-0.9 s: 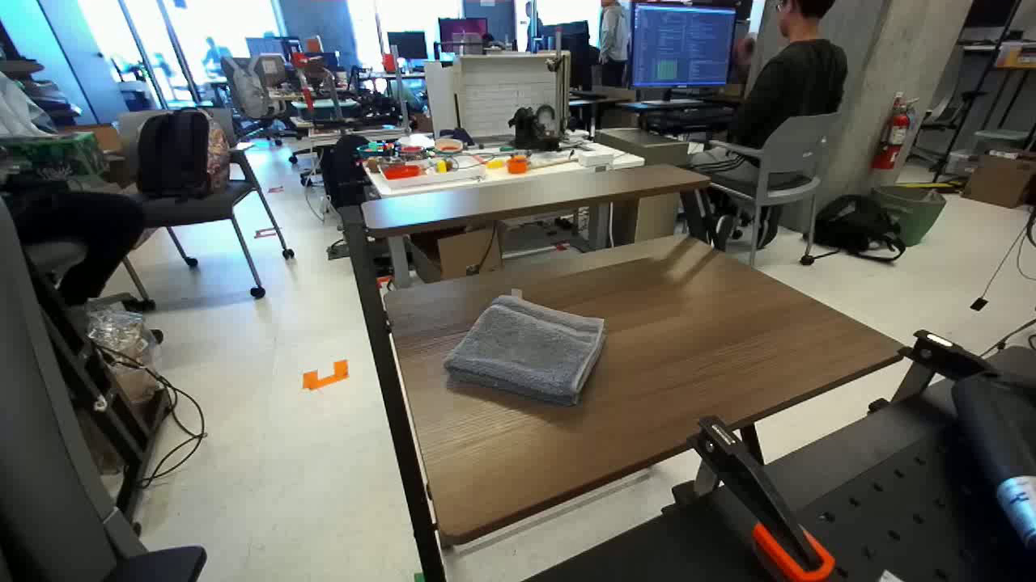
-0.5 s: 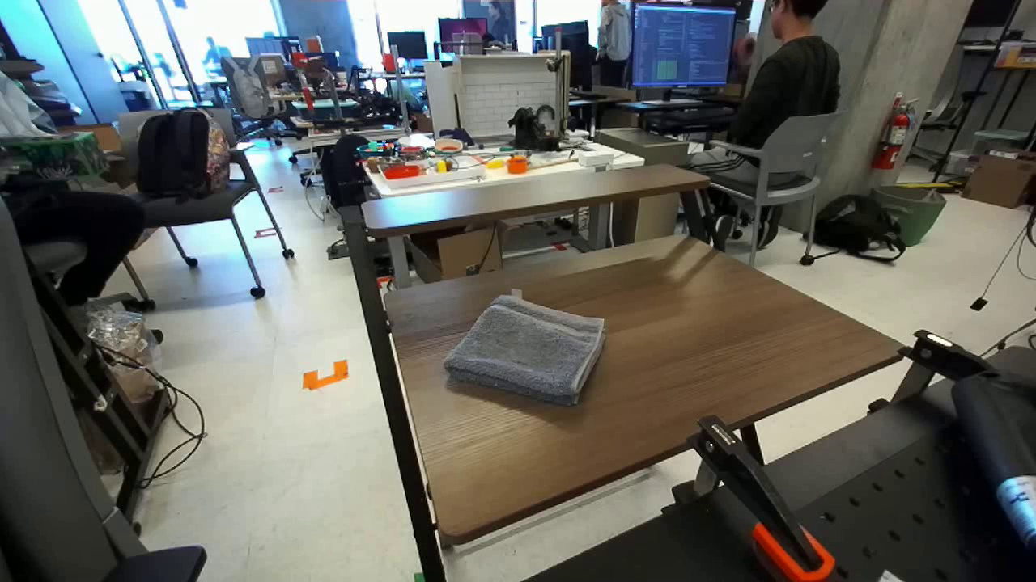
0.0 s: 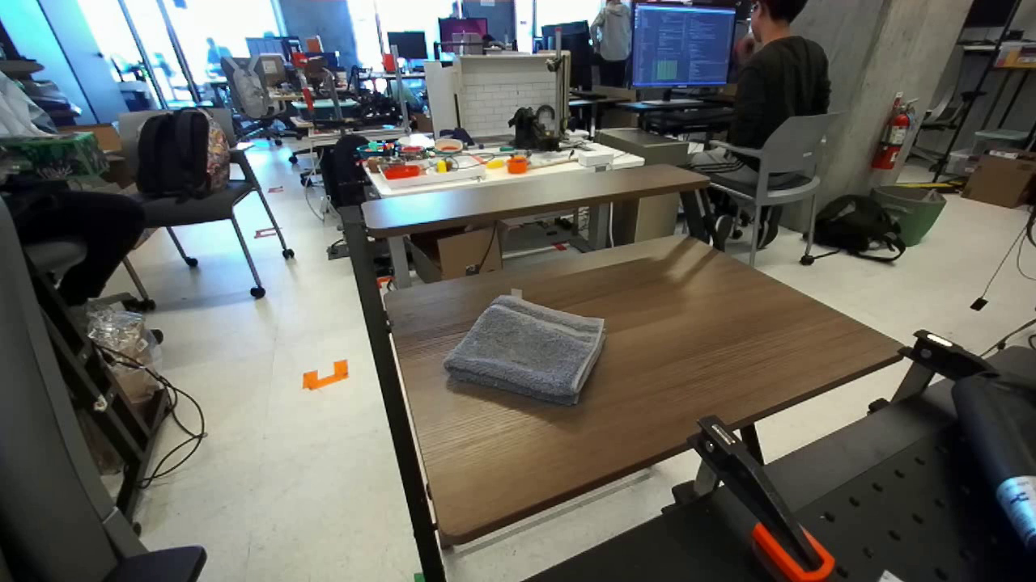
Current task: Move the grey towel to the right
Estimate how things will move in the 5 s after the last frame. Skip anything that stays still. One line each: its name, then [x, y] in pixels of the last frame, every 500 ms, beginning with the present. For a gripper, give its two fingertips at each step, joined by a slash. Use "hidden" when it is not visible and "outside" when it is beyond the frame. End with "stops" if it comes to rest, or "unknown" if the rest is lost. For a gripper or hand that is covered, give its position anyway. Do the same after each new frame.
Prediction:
grey folded towel: [528, 348] [528, 348] [528, 348] [528, 348] [528, 348] [529, 347] [533, 344] [548, 338] [607, 320] [643, 314] [675, 309]
gripper: outside outside [794, 106]/[688, 131] [658, 202]/[572, 231] [600, 281]/[529, 302] [562, 321]/[495, 336] [559, 338]/[496, 353] [571, 332]/[511, 345] [631, 317]/[574, 326] [695, 308]/[637, 312] [711, 292]/[652, 298]

